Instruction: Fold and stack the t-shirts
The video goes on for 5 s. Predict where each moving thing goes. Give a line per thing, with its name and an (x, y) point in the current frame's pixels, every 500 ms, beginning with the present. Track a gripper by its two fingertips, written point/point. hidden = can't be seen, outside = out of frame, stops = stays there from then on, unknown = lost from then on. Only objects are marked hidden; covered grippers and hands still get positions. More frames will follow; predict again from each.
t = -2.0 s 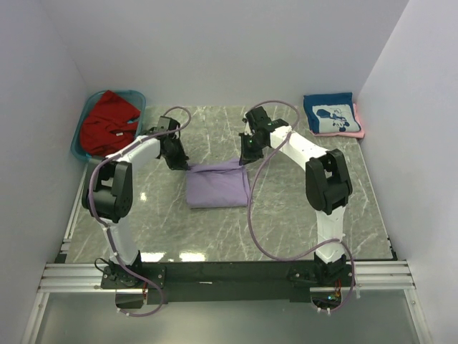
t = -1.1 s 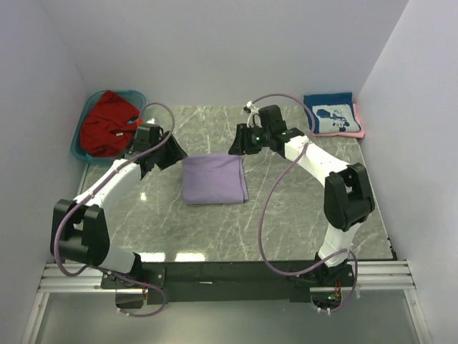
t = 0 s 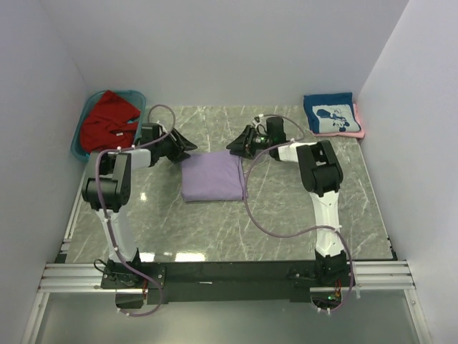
robot's left gripper: (190, 155)/(196, 147) (199, 173)/(205, 167) (183, 192)/(189, 184) (191, 188)/(194, 185) (185, 200)/(187, 197) (171, 211)/(181, 201) (182, 211)/(190, 204) (184, 200)/(191, 195) (189, 207)/(193, 200) (179, 166)/(185, 158) (180, 168)/(187, 160)
robot's right gripper: (226, 148)/(229, 152) (220, 165)/(222, 168) (232, 179)/(234, 182) (206, 186)/(208, 187) (215, 196)/(217, 198) (218, 195)/(220, 197) (218, 195)/(220, 197) (218, 196)/(220, 197) (225, 194)/(227, 197) (216, 151)/(218, 153) (226, 152)/(228, 155)

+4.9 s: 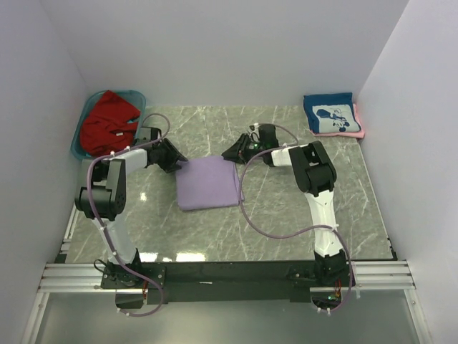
folded purple t-shirt: (208, 183) (208, 183) (208, 183) (208, 183) (208, 183) (208, 183) (209, 183) (233, 161) (262, 135) (283, 119) (300, 109)
robot's left gripper: (181, 167)/(187, 160) (183, 163)/(195, 158) (229, 190)/(240, 196) (231, 201)/(240, 207) (233, 204)/(233, 204) (233, 201)/(233, 201) (235, 198)/(235, 198) (215, 171)/(230, 174) (156, 175)/(176, 168) (155, 185)/(174, 177) (156, 190)/(175, 182)
robot's right gripper: (223, 155)/(224, 158) (239, 148)/(246, 154) (272, 179)/(287, 185) (270, 183)/(284, 190) (254, 185)/(265, 194) (226, 180)/(236, 189) (222, 189)/(223, 190) (239, 174)/(240, 174) (277, 133)/(278, 133) (298, 115)/(299, 115) (315, 102)/(316, 102)

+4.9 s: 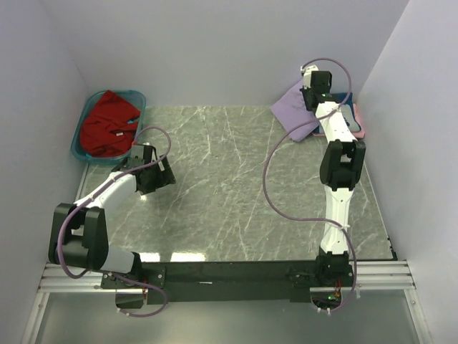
folded purple t-shirt: (298, 110) (313, 101) (324, 100) (327, 106) (329, 108) stops
robot's left gripper: (156, 189)/(175, 181) (156, 190)/(175, 183) (157, 191)/(176, 184) (158, 192)/(177, 185) (161, 192)/(179, 185) (161, 191)/(180, 184) (157, 178)/(177, 172) (156, 178)/(176, 172) (153, 172)/(173, 166) (99, 162)/(124, 146) (76, 194)/(96, 172)
robot's right gripper: (313, 105)/(314, 104) (332, 98)/(333, 97) (344, 100)/(344, 100) (343, 112)/(344, 112) (345, 117)/(348, 117) (357, 113)/(369, 117) (341, 97)/(350, 101) (312, 119)/(318, 122) (305, 122)/(313, 126) (355, 105)/(377, 115) (340, 168)/(363, 177)

